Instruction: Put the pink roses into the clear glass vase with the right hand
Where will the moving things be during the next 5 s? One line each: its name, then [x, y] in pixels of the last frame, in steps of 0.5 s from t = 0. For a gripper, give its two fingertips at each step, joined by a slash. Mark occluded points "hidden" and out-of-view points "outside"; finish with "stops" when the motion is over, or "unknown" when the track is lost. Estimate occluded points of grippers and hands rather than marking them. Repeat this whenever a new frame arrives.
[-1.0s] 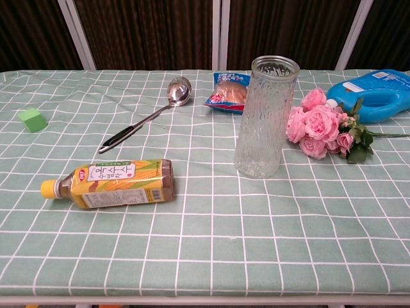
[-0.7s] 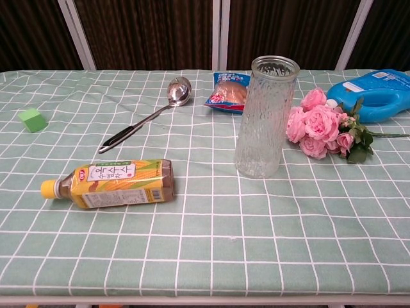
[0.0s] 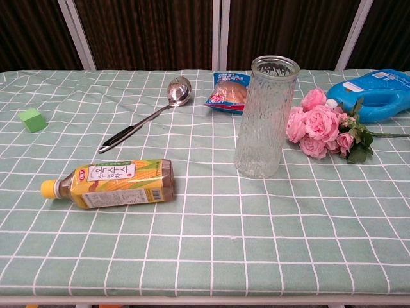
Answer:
pink rose bouquet: [332, 127] [332, 127] [332, 127] [333, 128] [334, 131] [341, 130] [347, 90] hidden [317, 5] [283, 13] [283, 14]
black and silver robot gripper: outside [334, 75]/[361, 135] [321, 87]/[348, 144] [323, 93]/[345, 147] [322, 103]/[337, 153] [329, 102]/[342, 146] [345, 56]/[352, 109] outside outside outside outside

